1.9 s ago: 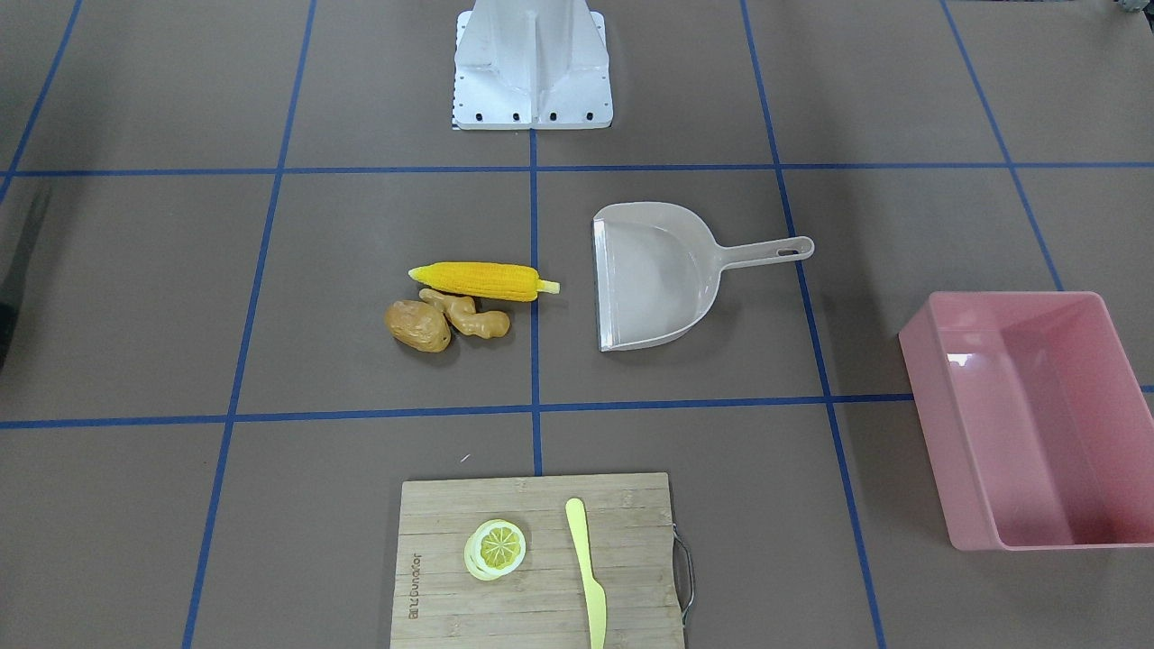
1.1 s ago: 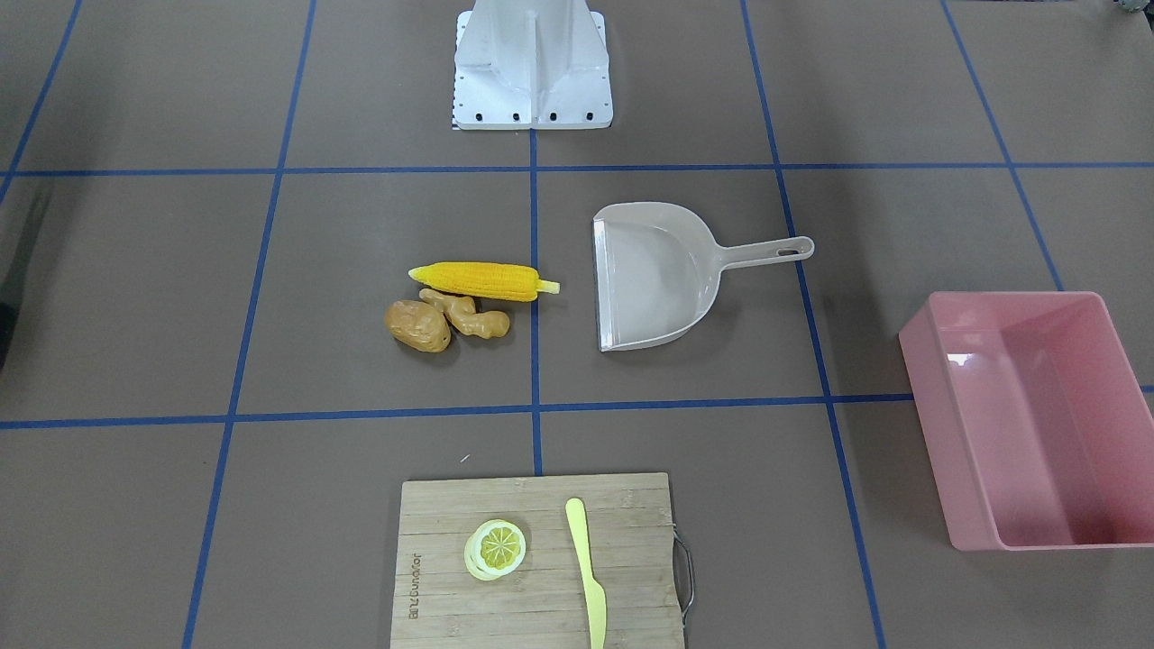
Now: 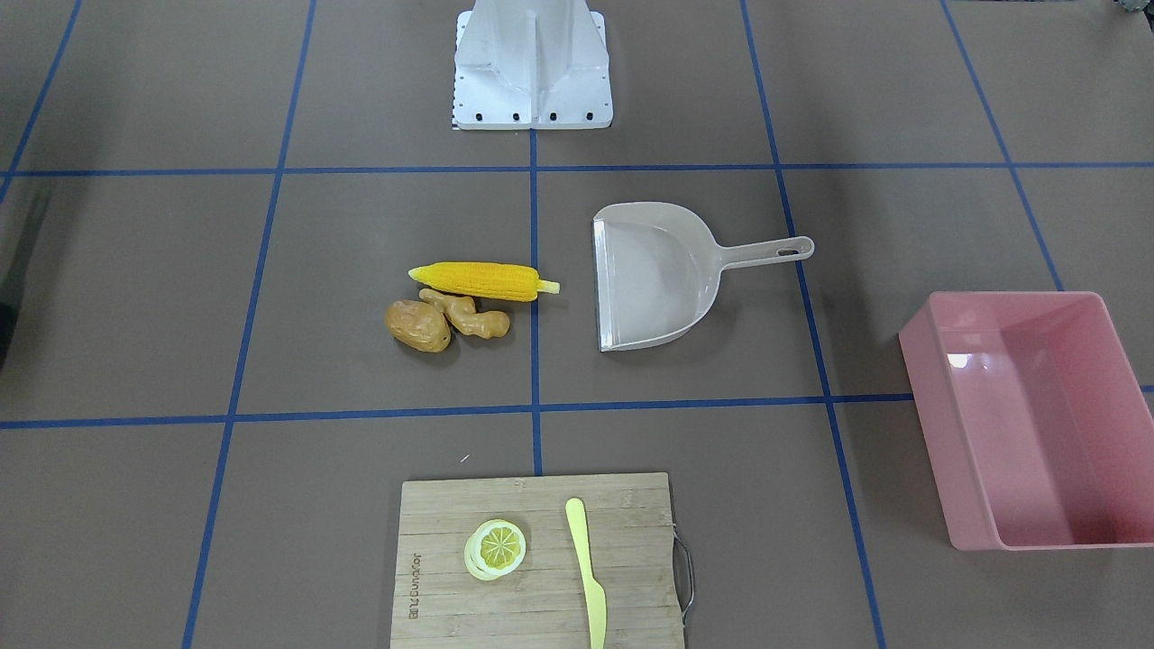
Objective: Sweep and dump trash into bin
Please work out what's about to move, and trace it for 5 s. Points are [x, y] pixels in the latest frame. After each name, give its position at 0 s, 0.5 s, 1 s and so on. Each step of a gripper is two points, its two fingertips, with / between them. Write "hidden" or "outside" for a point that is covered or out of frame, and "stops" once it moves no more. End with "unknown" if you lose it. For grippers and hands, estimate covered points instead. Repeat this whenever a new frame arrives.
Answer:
robot's left gripper: outside outside [1131, 272]/[1047, 243] [942, 278]/[872, 233] [812, 257]/[765, 207] [811, 281]/[788, 228] [800, 302]/[788, 251] [775, 289]/[768, 235] [768, 285]/[762, 230] [769, 293]/[762, 239] [763, 296]/[756, 245]
robot's right gripper: outside outside outside outside outside [12, 232]/outside stops

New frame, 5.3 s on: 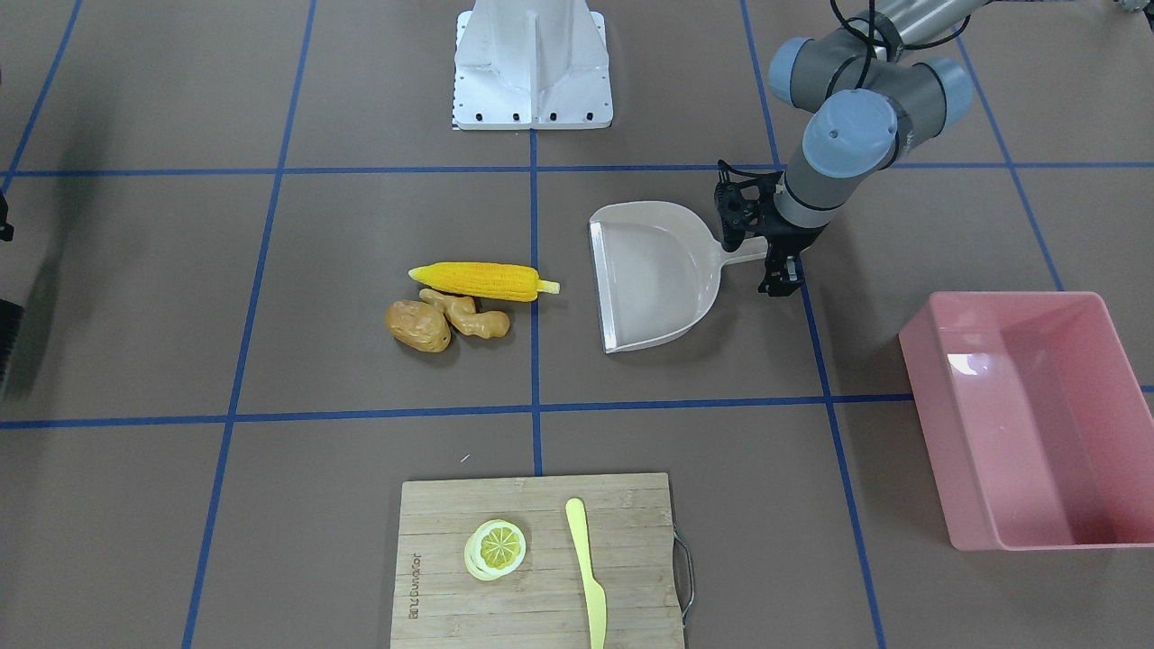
white dustpan: [673, 272] [677, 274] [681, 280] [683, 290] [682, 299] [663, 296] [653, 294] [644, 292] stops
white brush with black bristles: [4, 332] [44, 323] [81, 321] [111, 330] [137, 334] [146, 314] [173, 294] [193, 268] [255, 258] [346, 261] [348, 277]
robot's left gripper: [761, 293]/[754, 247] [762, 284]/[757, 253] [778, 277]/[774, 258] [802, 279]/[795, 260] [778, 289]/[773, 270] [758, 297]/[755, 277] [747, 298]/[745, 278] [737, 298]/[736, 278] stops
robot's right gripper: [19, 234]/outside [54, 222]/[35, 226] [110, 233]/[92, 239] [137, 239]/[120, 245] [150, 246]/[132, 252] [152, 228]/[135, 237] [167, 216]/[151, 226] [194, 169]/[180, 180] [219, 151]/[206, 160] [334, 169]/[321, 176] [375, 188]/[362, 197]

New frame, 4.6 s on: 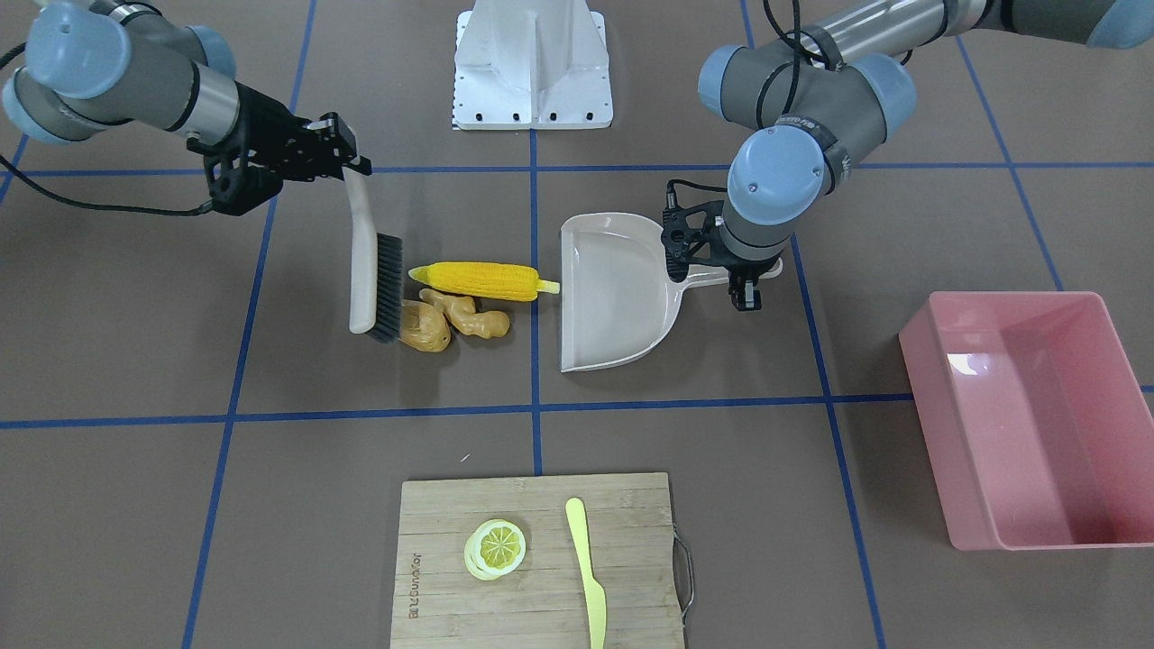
white brush with black bristles: [371, 261] [338, 284] [344, 284] [373, 270] [403, 262] [434, 256] [465, 250] [495, 251] [523, 254] [520, 257] [484, 244]
yellow corn cob: [483, 279] [483, 279] [484, 279] [485, 279] [490, 269] [497, 256] [505, 242] stops
tan ginger root: [467, 315] [467, 315] [469, 314] [473, 311] [488, 303] [507, 294] [526, 284] [537, 282] stops
brown potato: [416, 326] [416, 326] [422, 326] [430, 326] [456, 325] [488, 322] [519, 320] [555, 319] [593, 319] stops
robot's right gripper: [370, 170]/[356, 177] [353, 198]/[340, 206] [325, 211]/[312, 219] [363, 192]/[350, 200] [389, 177]/[376, 185] [424, 166]/[411, 174] [457, 165]/[443, 172] [489, 172]/[475, 179] [515, 171]/[501, 179] [529, 166]/[514, 173] [451, 172]/[436, 179]

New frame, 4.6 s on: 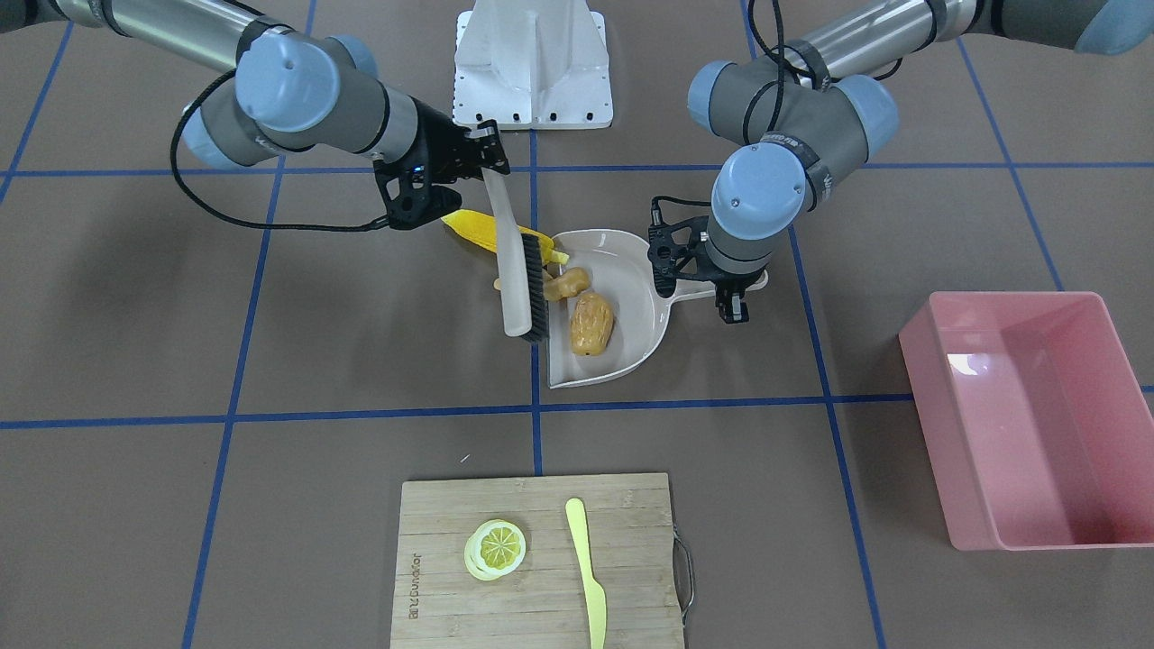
white brush with black bristles: [517, 258] [471, 238] [424, 218] [407, 191] [414, 160] [417, 130] [427, 114] [462, 135] [479, 156] [465, 183] [424, 215]
yellow corn cob: [503, 236] [503, 236] [503, 236] [502, 236] [501, 237] [499, 239] [497, 241] [494, 246] [489, 258] [487, 271] [487, 285]
tan ginger root: [545, 283] [545, 283] [545, 283] [545, 283] [543, 285] [539, 288] [536, 291] [536, 295] [538, 303] stops
robot's right gripper: [514, 168]/[499, 175] [424, 168]/[410, 174] [400, 135]/[386, 139] [420, 100]/[405, 102] [428, 70]/[413, 70] [426, 36]/[412, 35] [436, 24]/[421, 23] [479, 51]/[464, 50] [505, 71]/[489, 70] [495, 92]/[479, 90] [437, 115]/[421, 113]

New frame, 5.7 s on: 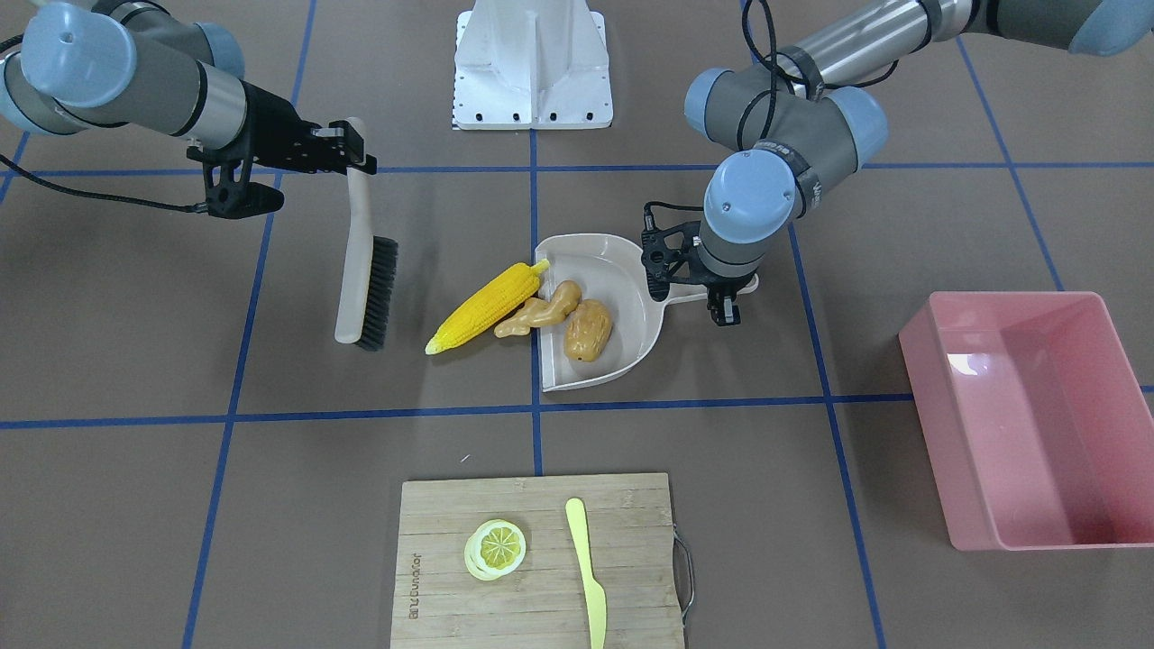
white brush with black bristles: [364, 261] [348, 258] [383, 245] [424, 231] [456, 224] [441, 247] [443, 264] [458, 276] [472, 282] [478, 284] [484, 285]
yellow corn cob: [487, 306] [487, 306] [487, 307] [487, 308] [487, 308] [489, 310] [494, 311] [501, 313] [510, 317] [515, 318] [519, 320]
robot's right gripper: [379, 167]/[365, 171] [364, 171]/[351, 176] [423, 153]/[411, 157] [465, 140]/[452, 144] [477, 143]/[463, 147] [464, 171]/[450, 174] [468, 189]/[455, 192] [486, 197]/[472, 200] [499, 201]/[485, 204] [511, 199]/[497, 202] [533, 207]/[519, 209]

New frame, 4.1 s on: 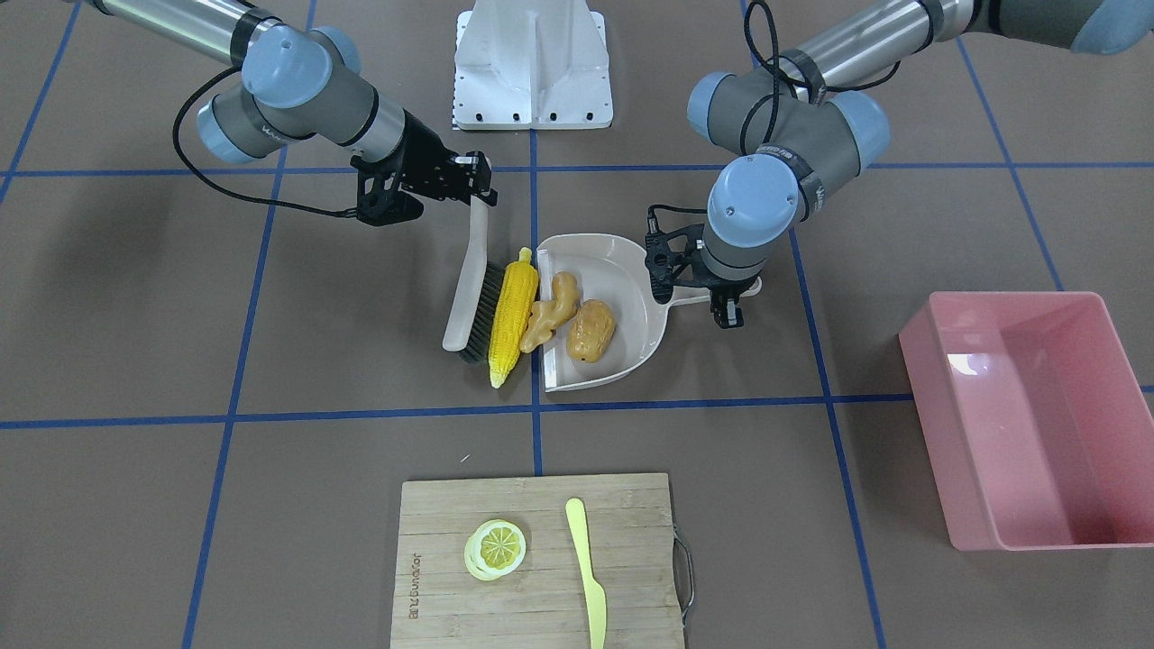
white brush with black bristles: [474, 283] [479, 284] [485, 286] [479, 285] [444, 281] [443, 279] [463, 279] [489, 285] [506, 292] [515, 296] [525, 299]
yellow corn cob: [512, 317] [516, 319] [520, 320] [515, 321] [485, 324] [486, 327] [505, 331] [530, 335] [545, 338] [551, 344] [557, 354]
tan ginger root: [550, 314] [554, 314] [558, 314] [561, 314] [562, 314] [564, 314] [567, 315] [572, 317] [578, 318] [586, 321] [595, 324]
brown potato: [590, 330] [591, 330] [592, 330] [594, 330] [595, 331] [597, 332] [601, 332] [605, 333] [610, 335] [618, 336] [627, 338]
robot's right gripper: [501, 201]/[487, 204] [515, 199]/[501, 202] [534, 207]/[520, 210] [507, 203]/[493, 206] [454, 199]/[441, 204] [447, 195]/[437, 201] [470, 198]/[459, 204] [504, 207]/[492, 214] [521, 214]/[508, 220] [534, 222]/[521, 229] [538, 226]/[525, 233]

